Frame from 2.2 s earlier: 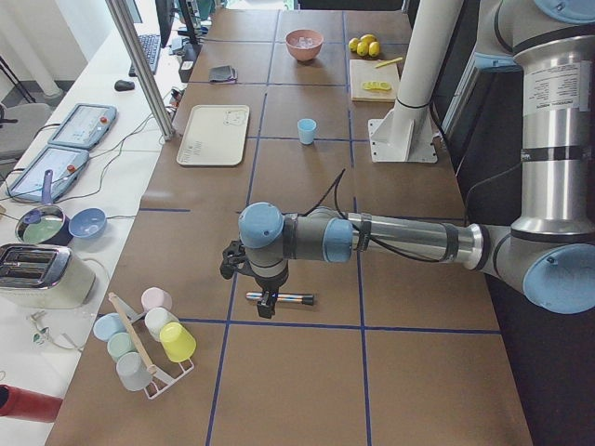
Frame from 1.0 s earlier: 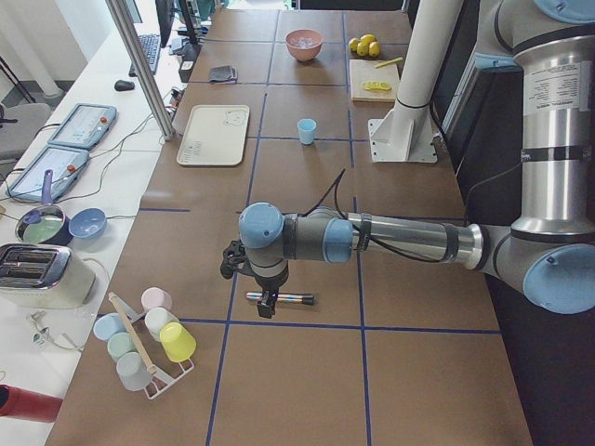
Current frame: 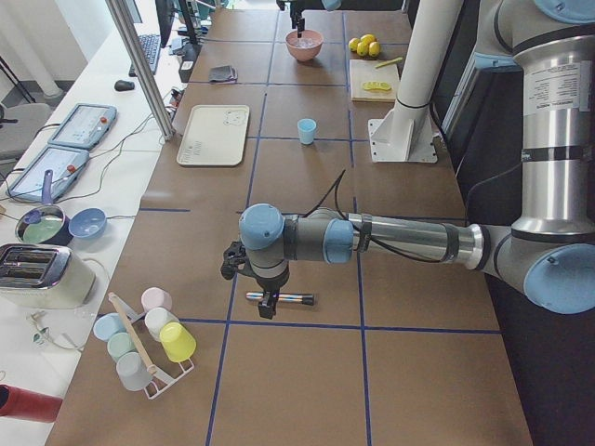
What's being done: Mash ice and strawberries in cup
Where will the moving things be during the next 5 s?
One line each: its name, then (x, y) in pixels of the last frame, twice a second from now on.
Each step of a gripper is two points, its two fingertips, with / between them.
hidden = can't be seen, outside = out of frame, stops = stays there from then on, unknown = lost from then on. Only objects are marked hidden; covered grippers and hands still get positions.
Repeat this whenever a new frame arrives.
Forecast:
robot's right gripper: (300, 38)/(295, 30) (303, 42)/(298, 35) (304, 44)/(300, 39) (306, 46)/(303, 40) (308, 46)/(304, 40) (308, 47)/(305, 42) (307, 47)/(305, 42) (307, 46)/(305, 44) (304, 43)/(302, 40) (292, 38)/(290, 36) (289, 53)/(288, 51)

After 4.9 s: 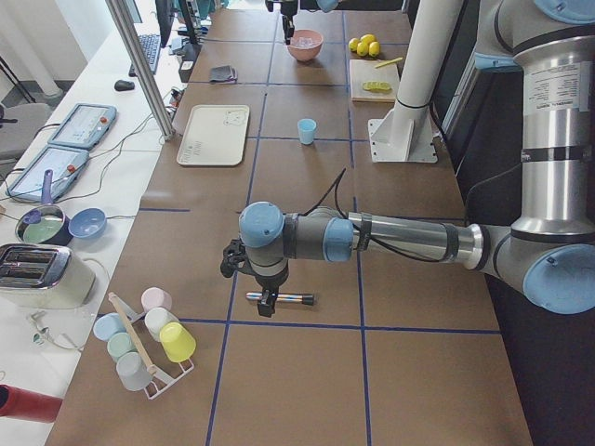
robot's right gripper: (288, 48)/(287, 46) (295, 74)/(294, 71) (306, 105)/(306, 102) (310, 122)/(309, 119) (310, 124)/(310, 118) (306, 122)/(306, 109) (290, 92)/(289, 80) (292, 51)/(290, 40) (301, 31)/(295, 21) (303, 32)/(297, 24) (303, 36)/(298, 28)

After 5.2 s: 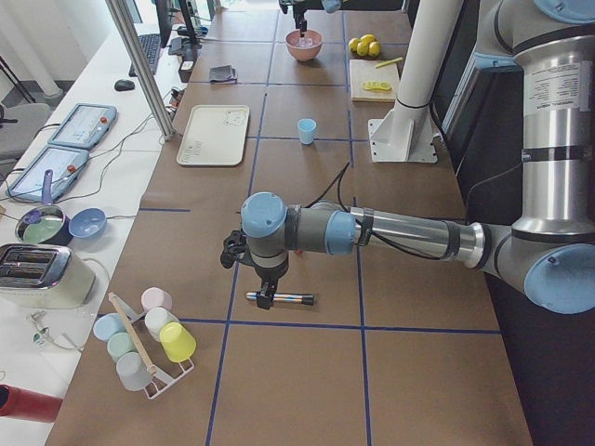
robot's right gripper: (303, 37)/(298, 29) (303, 40)/(299, 32) (304, 42)/(300, 36) (305, 43)/(301, 38) (304, 42)/(302, 40) (295, 38)/(294, 36) (279, 46)/(278, 44) (283, 76)/(283, 73) (297, 103)/(298, 100) (305, 118)/(306, 115) (308, 121)/(309, 117)

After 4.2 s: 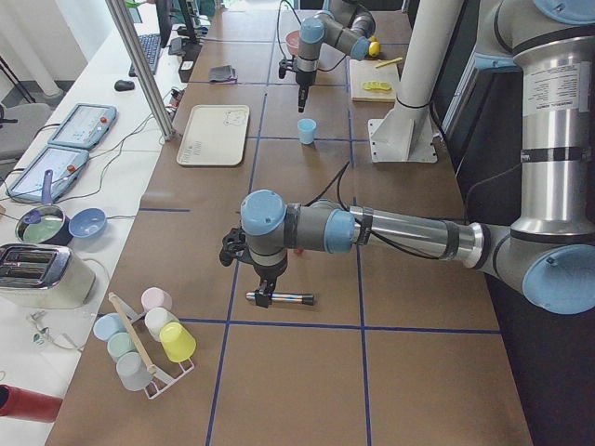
robot's right gripper: (302, 113)/(302, 109) (307, 120)/(307, 116) (308, 124)/(309, 115) (296, 114)/(298, 101) (283, 73)/(283, 61) (292, 40)/(289, 31) (307, 34)/(303, 26) (310, 38)/(306, 30) (313, 43)/(308, 36) stops

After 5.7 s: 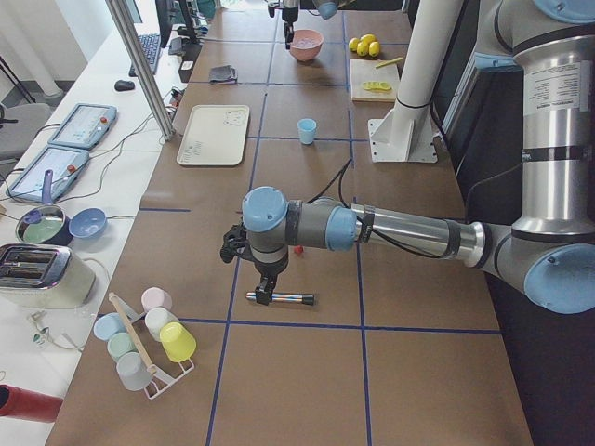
robot's left gripper: (268, 299)/(280, 268) (268, 297)/(280, 267) (268, 297)/(280, 267) (268, 297)/(280, 267) (268, 297)/(280, 267) (268, 297)/(280, 267) (268, 298)/(280, 267) (265, 295)/(277, 265) (254, 286)/(270, 257) (246, 273)/(264, 247) (250, 260)/(268, 236)
robot's right gripper: (288, 51)/(287, 49) (289, 82)/(289, 80) (300, 109)/(301, 106) (309, 124)/(309, 120) (310, 127)/(311, 119) (307, 127)/(309, 113) (289, 111)/(292, 98) (270, 73)/(271, 62) (271, 33)/(269, 23) (295, 6)/outside (311, 1)/outside

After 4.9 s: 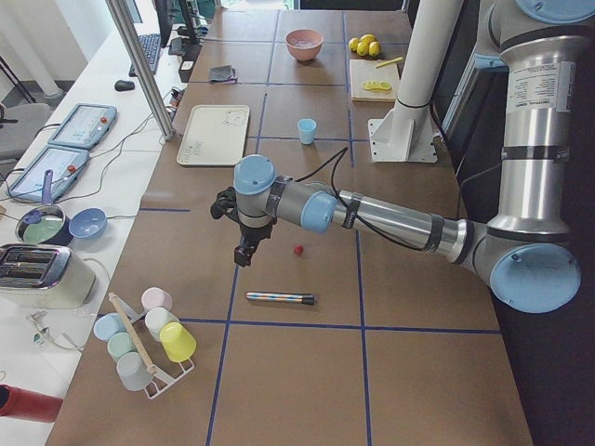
small red strawberry: (298, 250) (298, 250) (298, 250) (298, 250) (298, 249) (298, 249) (296, 242) (293, 215) (297, 159) (302, 117) (306, 109)
robot's left gripper: (248, 263)/(266, 238) (264, 251)/(276, 226) (283, 249)/(292, 227) (293, 254)/(301, 233) (296, 258)/(303, 237) (295, 255)/(301, 237) (296, 249)/(299, 242) (287, 215)/(290, 208) (286, 151)/(288, 145) (302, 116)/(302, 111) (306, 111)/(305, 106)

